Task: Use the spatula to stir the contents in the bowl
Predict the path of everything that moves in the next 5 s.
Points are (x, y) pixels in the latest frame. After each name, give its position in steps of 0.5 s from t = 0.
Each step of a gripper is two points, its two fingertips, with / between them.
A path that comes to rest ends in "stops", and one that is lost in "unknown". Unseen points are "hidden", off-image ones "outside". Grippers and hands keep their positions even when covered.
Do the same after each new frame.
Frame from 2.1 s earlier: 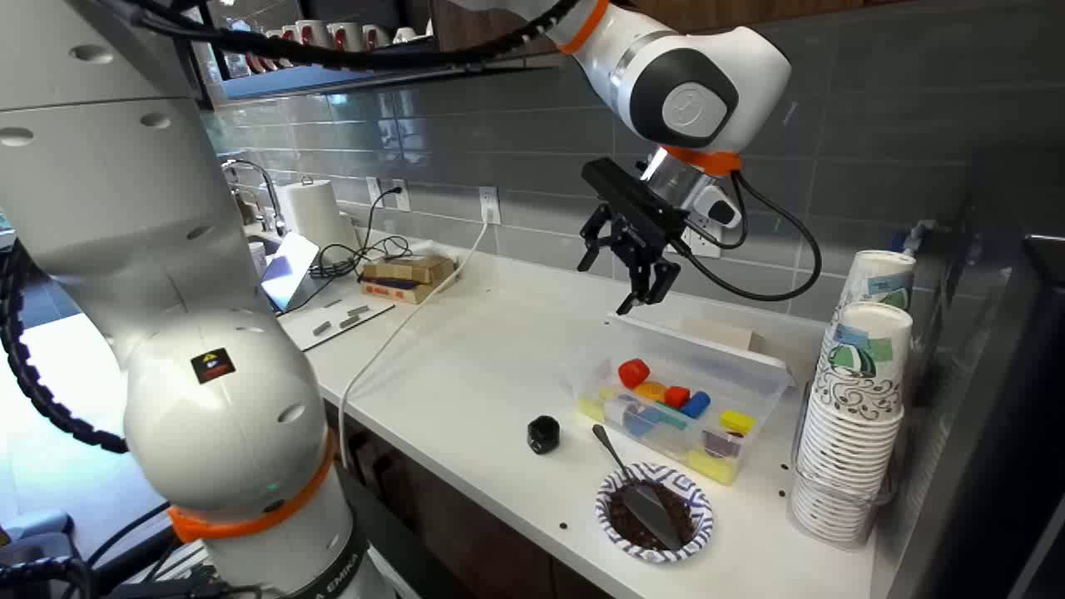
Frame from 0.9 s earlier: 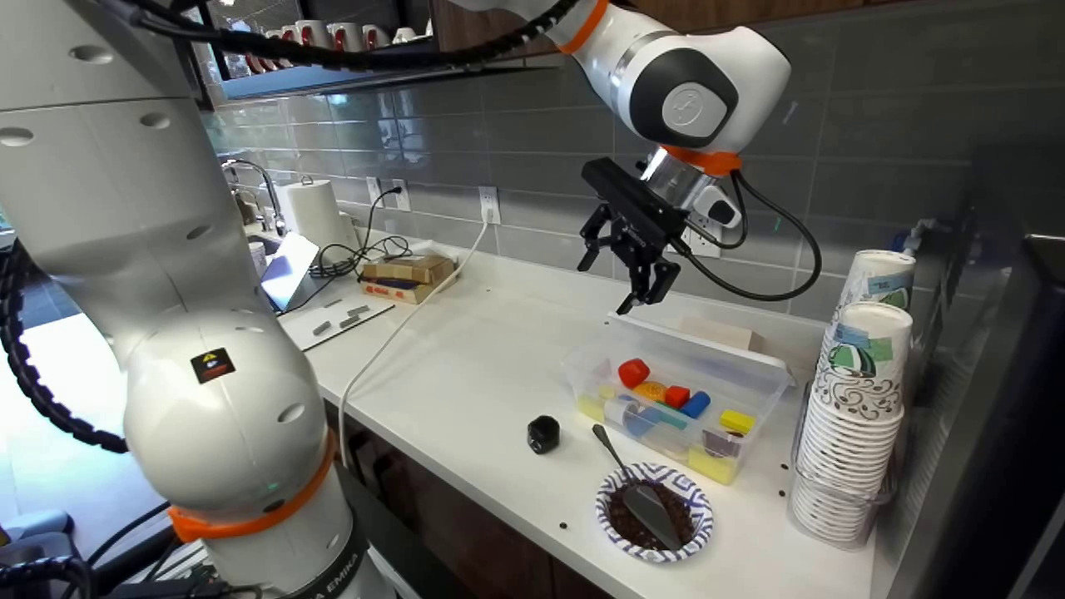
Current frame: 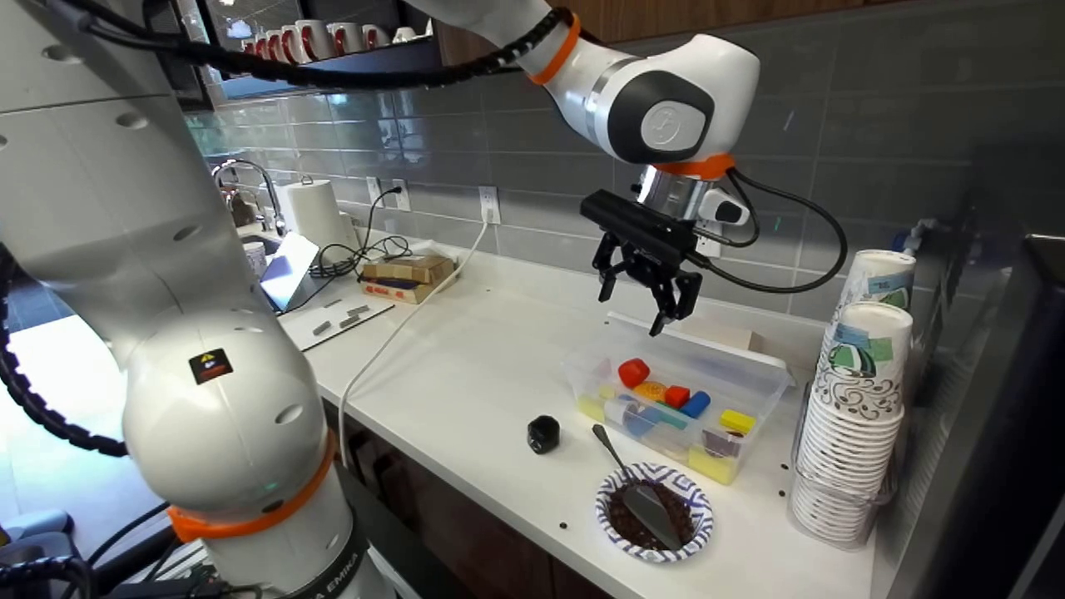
metal spatula: (642, 499) (642, 499) (642, 499) (642, 499) (642, 499) (642, 499) (642, 499) (643, 499) (643, 498) (644, 498) (614, 500)
gripper: (653, 333)/(605, 302) (650, 321)/(593, 298) (618, 332)/(552, 318) (619, 338)/(552, 332) (640, 370)/(575, 366) (641, 414)/(578, 409) (641, 435)/(582, 432) (626, 440)/(571, 438) (619, 445)/(568, 444) (608, 451)/(585, 450) (609, 447)/(606, 447)

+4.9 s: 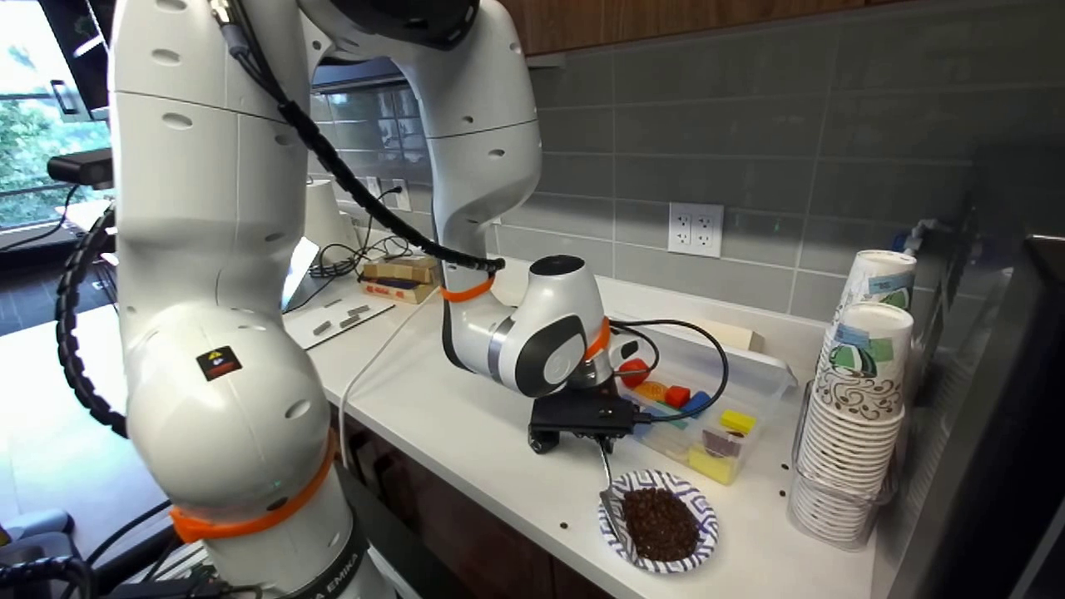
metal spatula: (612, 501) (626, 496) (637, 471) (620, 475) (604, 484) (604, 481) (603, 468) (595, 461) (604, 459) (610, 465) (611, 466)
gripper: (607, 448)/(604, 447) (624, 437)/(621, 437) (636, 409)/(633, 409) (621, 410)/(618, 410) (608, 423)/(605, 423) (604, 419)/(601, 418) (595, 403)/(592, 402) (586, 387)/(583, 386) (593, 378)/(590, 376) (599, 384)/(596, 383) (603, 383)/(600, 382)

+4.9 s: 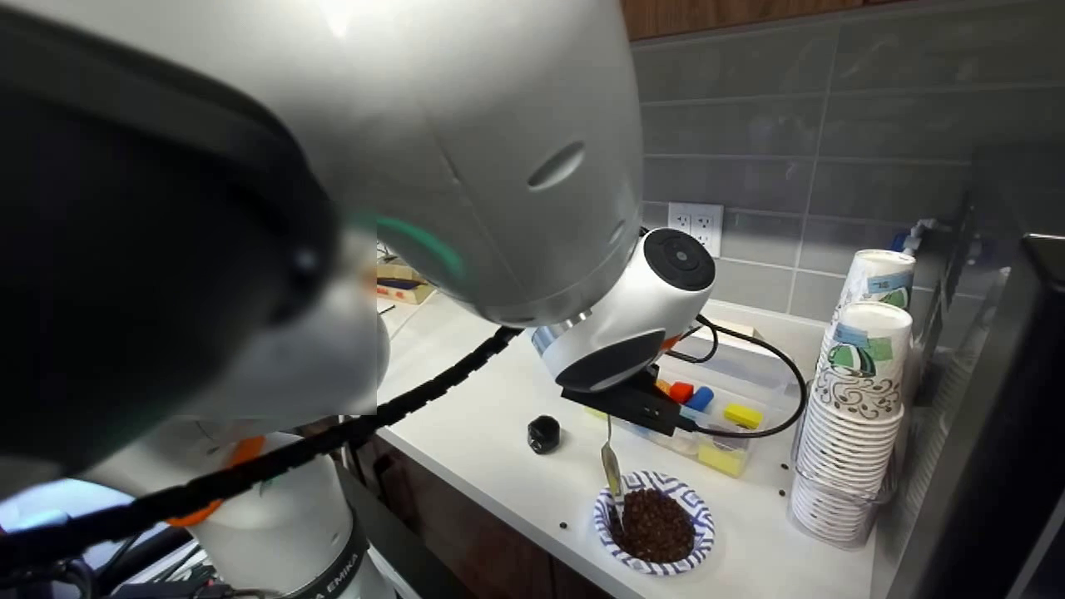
metal spatula: (611, 466) (615, 465) (632, 459) (642, 467) (632, 464) (623, 458) (642, 461) (655, 465) (646, 464) stops
gripper: (603, 383)/(600, 382) (609, 378)/(606, 377) (625, 374)/(621, 373) (633, 380)/(629, 379) (622, 384)/(619, 383) (619, 372)/(616, 371) (645, 370)/(642, 369) (673, 370)/(670, 369) (670, 384)/(667, 382) (659, 385)/(656, 384) (661, 362)/(658, 361)

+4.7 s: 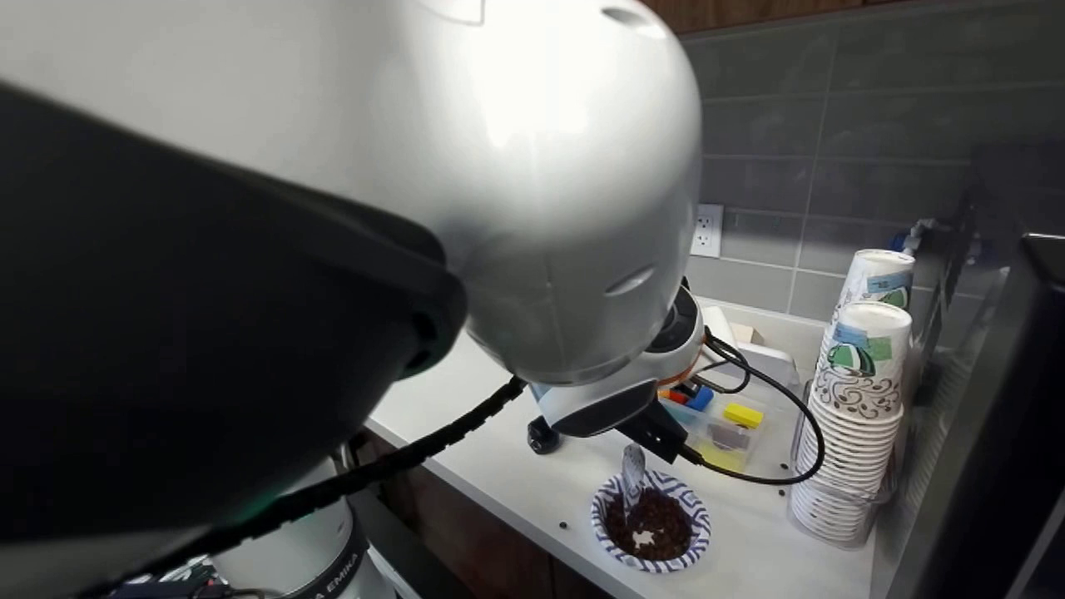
metal spatula: (634, 463) (648, 463) (662, 467) (672, 485) (653, 489) (636, 472) (647, 470) (669, 477) (667, 491) (656, 493) (649, 489)
gripper: (656, 379)/(653, 377) (665, 356)/(662, 354) (681, 362)/(677, 360) (692, 378)/(689, 377) (681, 389)/(677, 387) (664, 371)/(661, 369) (675, 355)/(672, 353) (697, 363)/(694, 361) (692, 386)/(688, 384) (672, 384)/(669, 383) (671, 390)/(668, 388)

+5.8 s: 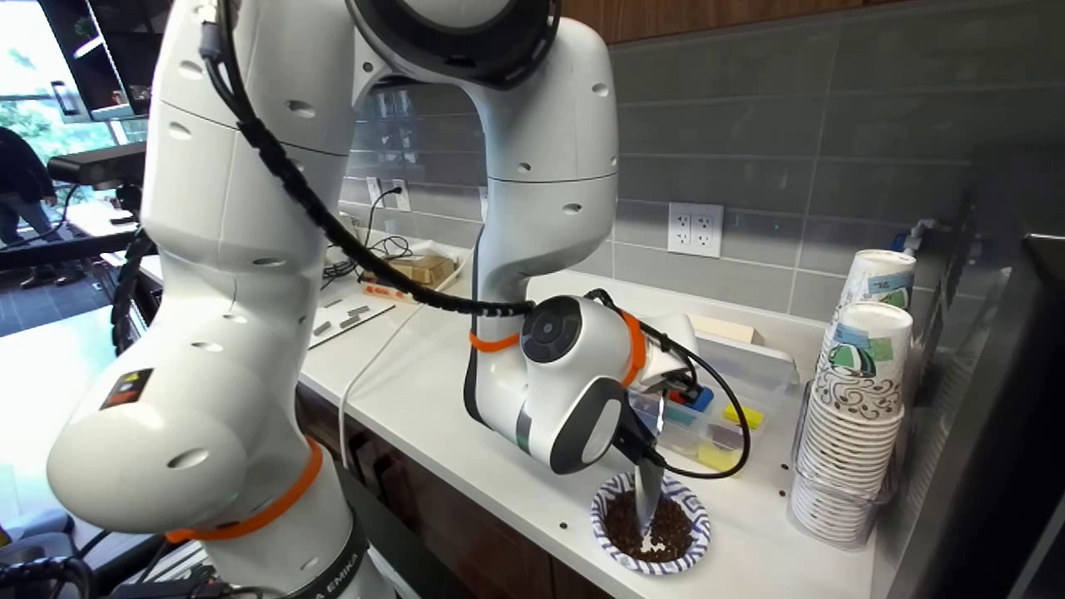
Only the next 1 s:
metal spatula: (651, 481) (644, 501) (647, 507)
gripper: (681, 379)/(675, 375) (701, 394)/(669, 373) (712, 396)/(666, 367)

